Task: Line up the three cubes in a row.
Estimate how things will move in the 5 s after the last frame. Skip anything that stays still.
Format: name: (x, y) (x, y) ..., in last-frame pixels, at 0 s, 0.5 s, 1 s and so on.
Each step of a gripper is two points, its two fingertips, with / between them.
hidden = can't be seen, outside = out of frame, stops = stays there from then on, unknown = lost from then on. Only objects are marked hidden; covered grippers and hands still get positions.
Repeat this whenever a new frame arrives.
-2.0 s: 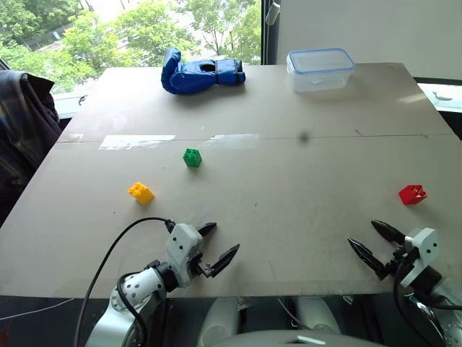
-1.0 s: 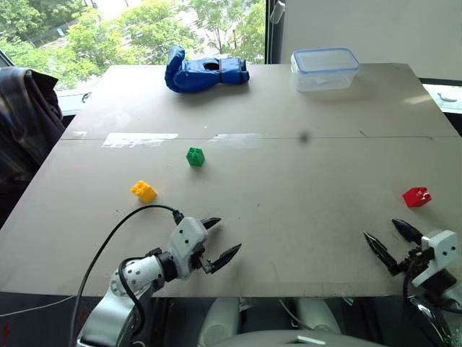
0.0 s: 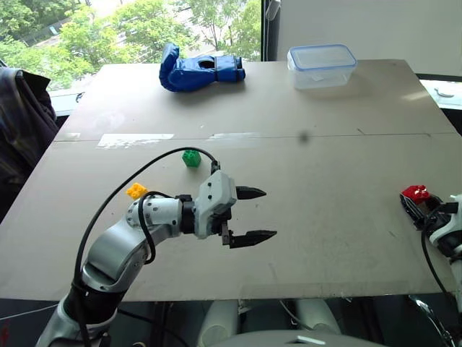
red cube: (415, 195) (363, 188) (331, 185) stops
green cube: (192, 158) (191, 156) (190, 156) (190, 156) (190, 156) (191, 155) (193, 155) (193, 155) (195, 153) (265, 176) (285, 190)
left gripper: (266, 194)/(277, 232) (257, 187)/(269, 220) (261, 183)/(271, 217) (259, 187)/(270, 221) (254, 188)/(266, 220) (213, 163)/(239, 179) (175, 155)/(203, 160) (180, 153)/(204, 155) (188, 152)/(203, 155) (263, 171)/(274, 182) (284, 180)/(293, 198)
right gripper: (401, 194)/(422, 192) (351, 187)/(369, 185) (320, 187)/(338, 185) (311, 188)/(343, 186) (323, 191)/(357, 187) (314, 192)/(336, 168) (290, 197)/(310, 166) (289, 195)/(310, 166) (294, 194)/(315, 165) (328, 205)/(348, 177) (339, 216)/(359, 188)

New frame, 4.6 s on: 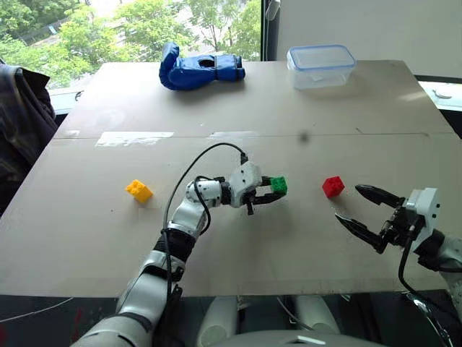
green cube: (278, 187) (287, 190) (297, 194) (300, 196) (300, 195) (300, 194) (302, 195) stops
yellow cube: (139, 191) (140, 191) (141, 190) (141, 190) (141, 190) (141, 190) hidden (147, 187) (148, 187) (147, 187) (235, 165)
left gripper: (276, 179)/(287, 192) (285, 180)/(295, 199) (295, 181)/(303, 206) (292, 177)/(301, 205) (285, 173)/(292, 203) (235, 165)/(254, 188) (154, 174)/(188, 178) (132, 191)/(163, 184) (136, 184)/(162, 176) (139, 186)/(154, 181) (232, 159)/(250, 165)
right gripper: (335, 214)/(355, 187) (339, 217)/(360, 189) (344, 219)/(365, 191) (346, 220)/(366, 192) (345, 221)/(365, 192) (329, 213)/(346, 181) (302, 205)/(313, 168) (296, 205)/(304, 168) (295, 207)/(304, 171) (295, 207)/(304, 171) (313, 206)/(326, 173)

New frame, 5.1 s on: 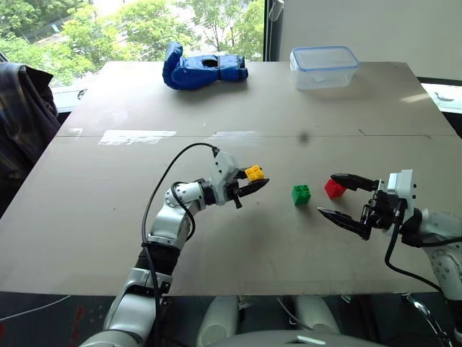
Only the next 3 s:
yellow cube: (254, 175) (259, 185) (263, 195) (263, 198) stops
left gripper: (256, 168)/(269, 179) (264, 179)/(272, 192) (272, 190)/(275, 204) (272, 190)/(274, 211) (265, 186)/(269, 215) (244, 195)/(253, 224) (227, 211)/(240, 241)
right gripper: (318, 208)/(331, 176) (324, 215)/(338, 183) (329, 222)/(346, 190) (332, 223)/(348, 192) (332, 224)/(348, 192) (335, 229)/(351, 199) (339, 235)/(354, 207)

